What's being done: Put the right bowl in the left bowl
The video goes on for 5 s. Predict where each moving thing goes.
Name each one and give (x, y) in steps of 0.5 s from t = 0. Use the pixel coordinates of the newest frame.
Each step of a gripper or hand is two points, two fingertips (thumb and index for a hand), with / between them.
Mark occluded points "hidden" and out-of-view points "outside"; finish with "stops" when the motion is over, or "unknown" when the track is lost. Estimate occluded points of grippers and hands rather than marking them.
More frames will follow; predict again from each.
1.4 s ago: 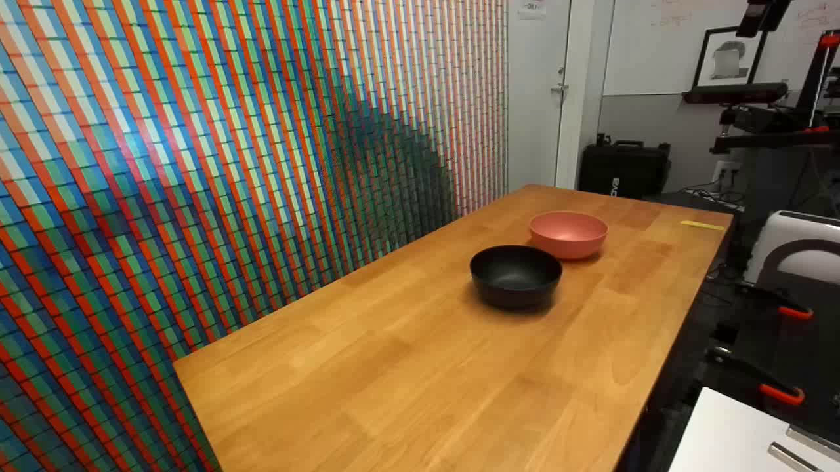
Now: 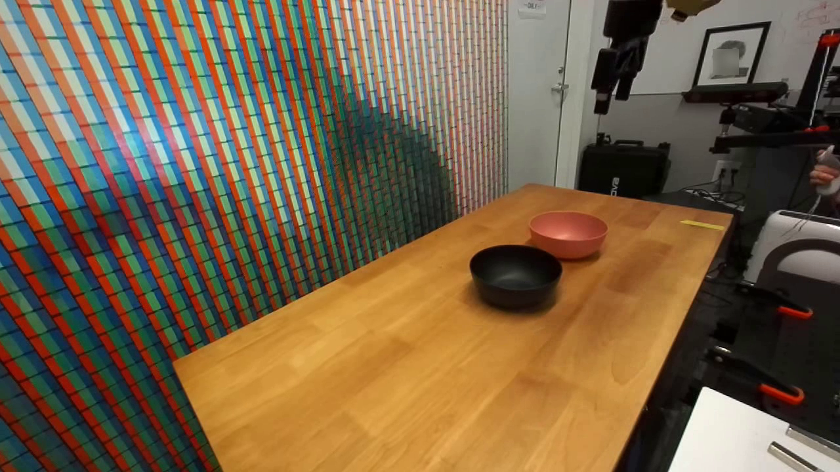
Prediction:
pink bowl: (568, 235) (568, 235) (568, 235) (568, 235) (569, 237) (591, 226) (590, 204) (574, 190) (552, 208) (531, 230) (518, 253)
human hand: (820, 155)/(811, 173) (822, 183)/(813, 201) (823, 212)/(815, 229) (825, 240)/(817, 257) (828, 235)/(820, 252) outside outside outside outside outside outside
gripper: (620, 100)/(601, 114) (595, 168)/(578, 185) (590, 206)/(575, 227) (590, 224)/(579, 250) (587, 247)/(581, 265) (585, 249)/(584, 250) (577, 223)/(577, 224) (564, 203)/(564, 204) (551, 229)/(551, 231) (533, 254)/(533, 256) (514, 278)/(514, 280)

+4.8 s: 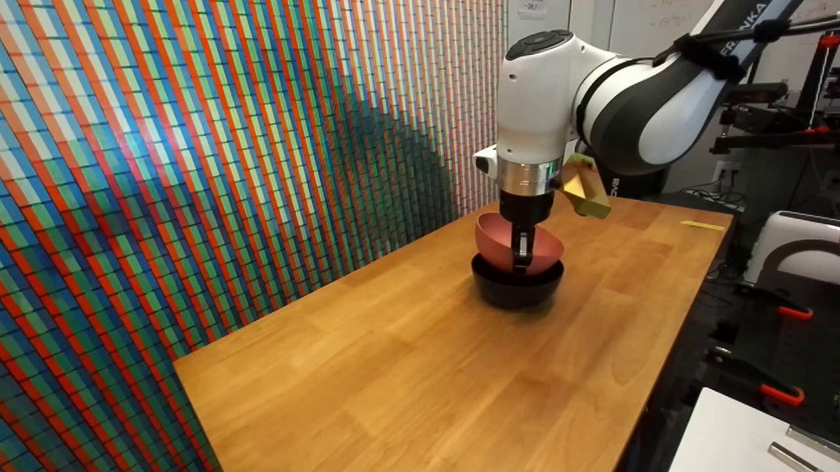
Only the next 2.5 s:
pink bowl: (518, 244) (522, 261) (537, 264) (540, 270) stops
black bowl: (517, 275) (522, 276) (537, 278) stops
gripper: (519, 269)/(519, 271) (516, 276)/(516, 290) (550, 246)/(551, 277) (581, 207)/(584, 237) (585, 150)/(588, 174) (605, 78)/(599, 90)

